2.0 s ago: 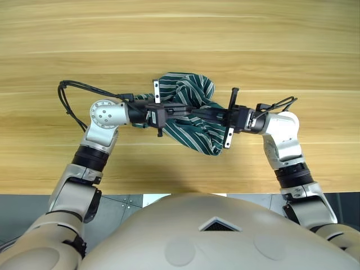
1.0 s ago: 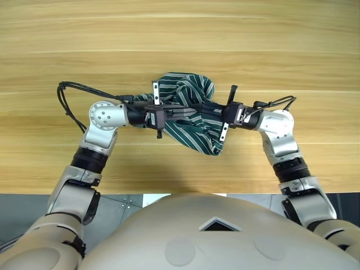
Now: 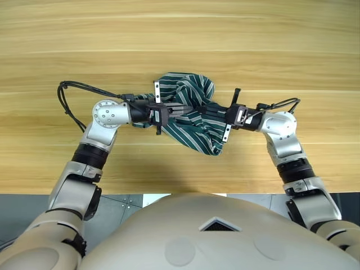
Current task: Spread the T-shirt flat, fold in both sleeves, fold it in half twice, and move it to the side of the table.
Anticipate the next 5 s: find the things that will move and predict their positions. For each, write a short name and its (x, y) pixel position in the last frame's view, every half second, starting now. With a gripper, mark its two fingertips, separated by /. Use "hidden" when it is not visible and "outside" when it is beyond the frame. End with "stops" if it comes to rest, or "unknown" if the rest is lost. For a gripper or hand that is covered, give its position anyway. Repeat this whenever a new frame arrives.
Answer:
green striped T-shirt: (186, 111) (186, 108) (193, 93) (206, 79) (212, 76) (213, 76) (213, 76) (213, 76) (210, 59) (210, 28) (215, 30)
left gripper: (193, 107)/(193, 110) (183, 116)/(183, 118) (184, 122)/(184, 124) (185, 115)/(184, 117) (159, 85)/(162, 95) (148, 78)/(153, 99) (158, 82)/(162, 99) (161, 84)/(163, 89) (150, 50)/(151, 52) (130, 0)/(132, 0) outside
right gripper: (195, 107)/(195, 110) (202, 103)/(202, 105) (219, 78)/(218, 80) (230, 67)/(229, 69) (247, 50)/(242, 63) (243, 87)/(235, 109) (240, 96)/(231, 115) (238, 105)/(235, 111) (254, 69)/(253, 71) (278, 11)/(276, 14) outside

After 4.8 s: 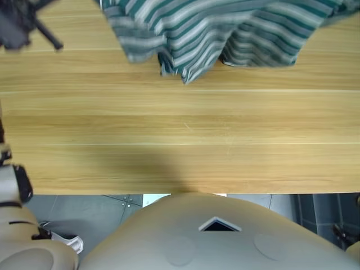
green striped T-shirt: (217, 20) (213, 45) (211, 61) (299, 79) (291, 74) (275, 65) (261, 65) (253, 69) stops
left gripper: outside outside outside (124, 51)/(124, 53) (140, 67)/(141, 71) (166, 68)/(169, 84) (189, 66)/(194, 91) (205, 77)/(210, 102) (200, 86)/(205, 108) (203, 77)/(210, 94) (205, 78)/(209, 85)
right gripper: outside outside outside (315, 24)/(314, 26) (299, 9)/(297, 11) outside outside outside outside outside outside

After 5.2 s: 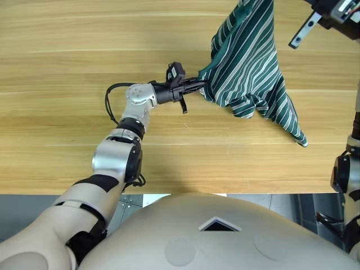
green striped T-shirt: (251, 69) (222, 51) (194, 34) (182, 118) (188, 81) (198, 15) (198, 40) (196, 89) (197, 91) (198, 93) (198, 94)
left gripper: (206, 80)/(208, 83) (157, 42)/(159, 46) (108, 5)/(110, 8) outside outside outside outside (150, 133)/(150, 140) (145, 104)/(147, 120) (140, 76)/(144, 101) (139, 85)/(141, 98)
right gripper: outside outside (297, 0)/(295, 0) outside outside outside outside (242, 138)/(242, 143) (248, 131)/(248, 138) (253, 124)/(253, 132) (258, 115)/(258, 120)

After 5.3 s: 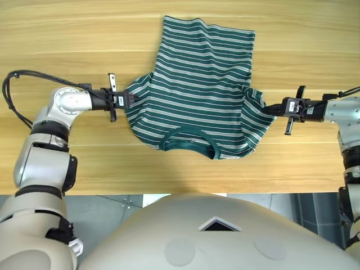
left gripper: (139, 97)/(139, 99) (136, 109)/(136, 111) (133, 119)/(133, 121) (124, 116)/(125, 125) (119, 114)/(121, 129) (121, 118)/(121, 122) (119, 115)/(119, 118) (117, 105)/(119, 117) (120, 110)/(120, 115) stops
right gripper: (261, 109)/(261, 111) (262, 107)/(262, 110) (265, 107)/(265, 109) (263, 103)/(263, 105) (262, 100)/(262, 102) (260, 102)/(260, 105) (259, 103)/(259, 105) (257, 103)/(257, 105) stops

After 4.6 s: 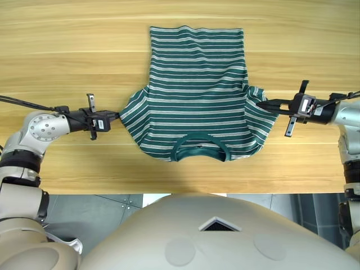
left gripper: (121, 114)/(121, 116) (121, 112)/(121, 114) (117, 111)/(118, 120) (120, 107)/(121, 125) (123, 112)/(123, 122) (125, 113)/(126, 119) (128, 113)/(128, 117) (130, 113)/(130, 115) (147, 108)/(147, 110) (163, 103)/(163, 106) (170, 105)/(170, 108)
right gripper: (255, 103)/(255, 105) (255, 103)/(255, 106) (254, 103)/(254, 106) (254, 103)/(254, 106) (254, 103)/(254, 106) (253, 103)/(253, 106) (252, 103)/(252, 106) (251, 103)/(251, 106) (247, 105)/(247, 108) (243, 107)/(243, 109) (240, 108)/(240, 110)

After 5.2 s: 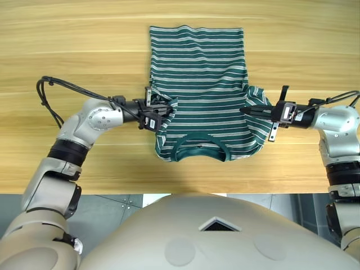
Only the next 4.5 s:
left gripper: (173, 107)/(173, 109) (178, 103)/(178, 110) (181, 93)/(180, 115) (179, 93)/(178, 123) (175, 101)/(174, 133) (171, 109)/(170, 143) (168, 112)/(168, 146) (167, 106)/(169, 141) (169, 103)/(170, 139) (170, 103)/(171, 139)
right gripper: (240, 109)/(240, 111) (239, 109)/(239, 111) (238, 108)/(238, 110) (238, 107)/(238, 109) (237, 106)/(237, 109) (237, 106)/(237, 108) (257, 107)/(254, 113) (284, 110)/(278, 122) (281, 111)/(276, 121) (277, 110)/(275, 115)

